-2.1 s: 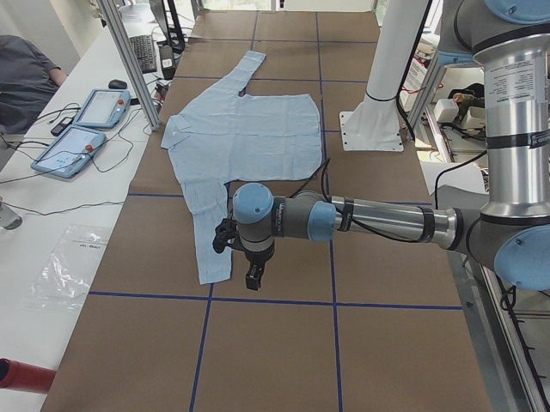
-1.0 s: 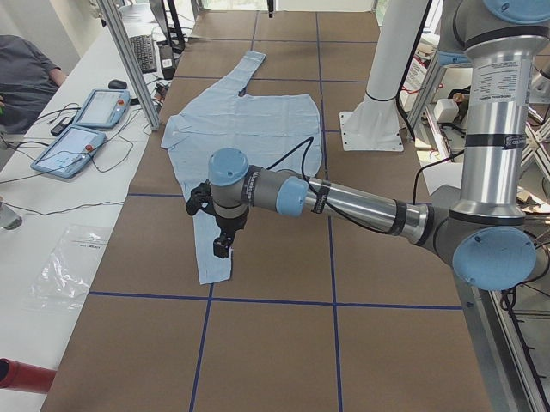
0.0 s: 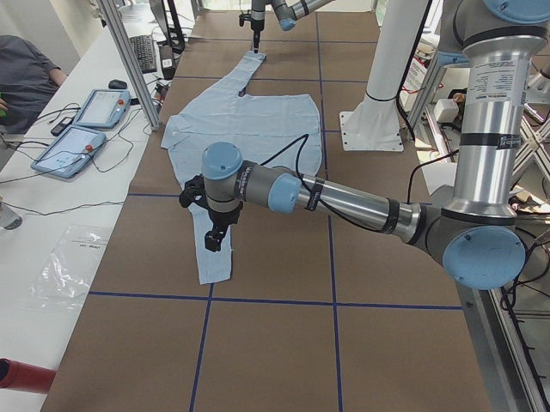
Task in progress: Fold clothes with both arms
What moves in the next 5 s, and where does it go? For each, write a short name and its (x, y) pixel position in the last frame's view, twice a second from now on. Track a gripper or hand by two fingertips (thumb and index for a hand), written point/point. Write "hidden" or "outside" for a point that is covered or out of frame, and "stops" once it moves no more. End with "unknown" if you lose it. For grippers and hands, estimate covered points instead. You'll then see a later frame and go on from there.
robot's right gripper: (257, 54)/(258, 47) (260, 56)/(260, 50) (261, 57)/(261, 52) (261, 56)/(261, 56) (256, 53)/(256, 53) (243, 55)/(243, 55) (235, 76)/(235, 76) (226, 98)/(226, 98) (232, 122)/(232, 122) (241, 135)/(241, 135) (243, 141)/(241, 136)

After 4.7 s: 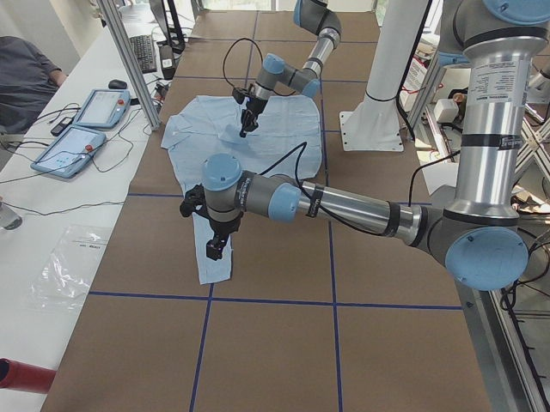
stick with green handle: hidden hidden hidden hidden hidden (6, 124) (5, 119) (5, 113) stops
robot's left gripper: (219, 256)/(234, 231) (215, 253)/(231, 229) (197, 238)/(215, 215) (198, 244)/(215, 221) (203, 266)/(214, 242) (210, 282)/(218, 258) (218, 283)/(225, 260) (221, 280)/(226, 265) (223, 278)/(226, 268) (225, 271)/(225, 271) (219, 241)/(219, 241)
robot's right gripper: (242, 138)/(242, 137) (244, 141)/(241, 132) (238, 121)/(238, 109) (225, 80)/(226, 70) (231, 47)/(230, 38) (239, 33)/(238, 25) stops

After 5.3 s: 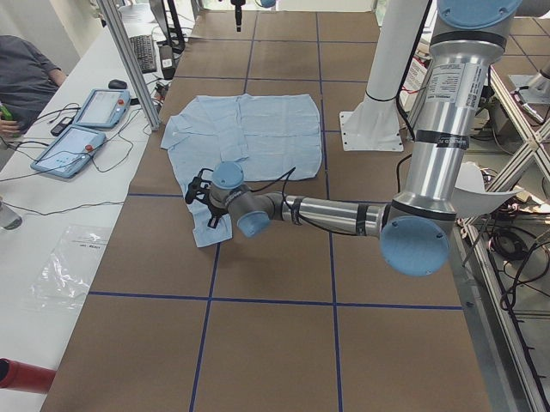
robot's left gripper: (216, 219)/(216, 219) (217, 161)/(217, 161) (234, 123)/(234, 123) (246, 110)/(246, 110) (264, 112)/(263, 104) (268, 117)/(267, 100) (259, 127)/(261, 110) (252, 135)/(256, 118) (253, 142)/(258, 125) (269, 149)/(274, 131) (294, 160)/(296, 142)
robot's right gripper: (240, 32)/(240, 25) (241, 33)/(241, 25) (241, 33)/(241, 25) (241, 33)/(241, 25) (241, 33)/(241, 26) (242, 35)/(242, 27) (243, 43)/(244, 35) (244, 58)/(245, 49) (253, 63)/(255, 54) (280, 68)/(282, 59) (297, 74)/(298, 66)

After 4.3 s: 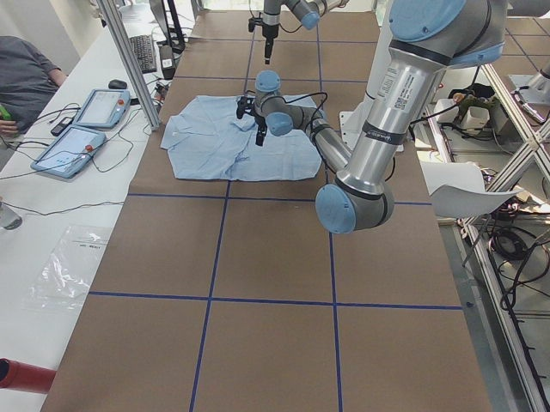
stick with green handle: (3, 111) (3, 111) (3, 111) (3, 111) (3, 111) (3, 111) (9, 85) (16, 55) (54, 44) (95, 44) (115, 44)
hand on the left: (15, 123)/(17, 129) (15, 123)/(17, 129) (15, 123)/(17, 129) (15, 123)/(17, 129) (15, 123)/(18, 129) (15, 123)/(18, 129) (21, 103)/(25, 110) (28, 82)/(33, 88) (60, 71)/(65, 76) (93, 67)/(98, 72) (107, 63)/(112, 69)
robot's left gripper: (260, 145)/(266, 128) (285, 154)/(288, 136) (299, 166)/(300, 148) (305, 176)/(305, 159) (309, 181)/(308, 166) (310, 179)/(309, 171) (310, 177)/(309, 173) (310, 172)/(310, 172) (310, 169)/(310, 169) (310, 165)/(310, 165) (310, 164)/(310, 164)
robot's right gripper: (268, 65)/(270, 56) (291, 72)/(293, 64) (301, 77)/(302, 68) (303, 79)/(304, 70) (303, 79)/(304, 71) (303, 79)/(305, 70) (304, 79)/(305, 70) (304, 80)/(306, 72) (301, 90)/(302, 83) (303, 97)/(304, 91) (307, 99)/(307, 94)

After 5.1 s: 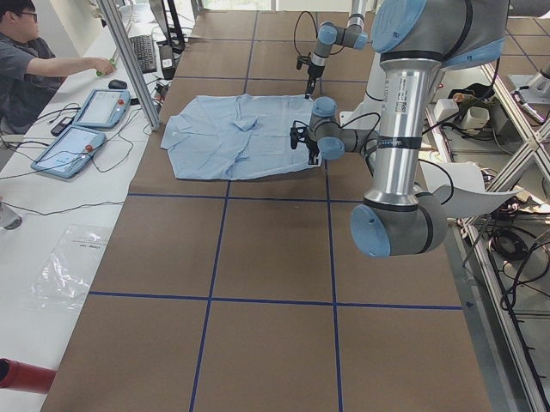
light blue long-sleeved shirt: (242, 136) (245, 134) (248, 132) (264, 128) (270, 127) (265, 129) (260, 130) (255, 131) stops
hand on the left: (111, 62)/(115, 68) (94, 70)/(100, 75) (78, 78)/(85, 82) (73, 80)/(81, 84) (78, 80)/(86, 82) (86, 81)/(94, 79) (85, 82)/(91, 84) (83, 84)/(88, 88) stops
robot's left gripper: (310, 164)/(310, 164) (310, 164)/(310, 164) (315, 154)/(315, 154) (341, 127)/(341, 127) (342, 117)/(342, 117) (307, 114)/(307, 113) (279, 114)/(279, 114) (257, 130)/(257, 130) (240, 150)/(240, 149) (230, 157)/(230, 157) (228, 159)/(228, 159)
robot's right gripper: (307, 99)/(307, 95) (308, 97)/(308, 97) (312, 89)/(312, 89) (332, 61)/(332, 61) (329, 50)/(329, 50) (303, 46)/(303, 46) (275, 53)/(275, 53) (254, 66)/(255, 66) (247, 80)/(247, 80) stops

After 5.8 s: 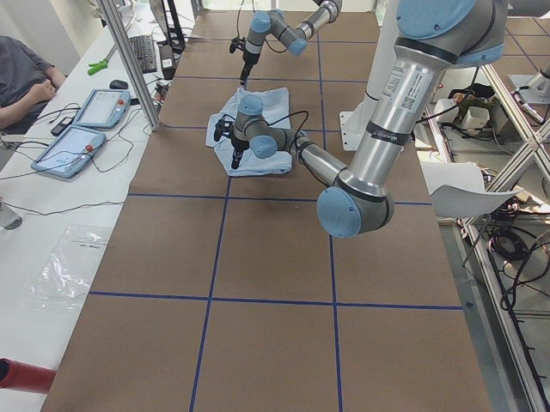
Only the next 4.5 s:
light blue long-sleeved shirt: (251, 133) (251, 133) (251, 133) (251, 133) (251, 133) (248, 140) (240, 148) (228, 155) (222, 159) (221, 160)
robot's left gripper: (235, 168)/(238, 156) (261, 172)/(265, 153) (283, 173)/(285, 155) (289, 171)/(289, 158) (289, 166)/(289, 164) (279, 175)/(279, 175) (229, 192)/(229, 192) (180, 187)/(180, 187) (172, 184)/(176, 177) (181, 187)/(191, 170)
robot's right gripper: (243, 85)/(247, 76) (244, 83)/(249, 73) (245, 83)/(249, 73) (245, 83)/(249, 73) (245, 84)/(249, 74) (246, 85)/(250, 75) (246, 86)/(250, 75) (245, 86)/(249, 76) (240, 95)/(246, 86) (231, 116)/(240, 107)

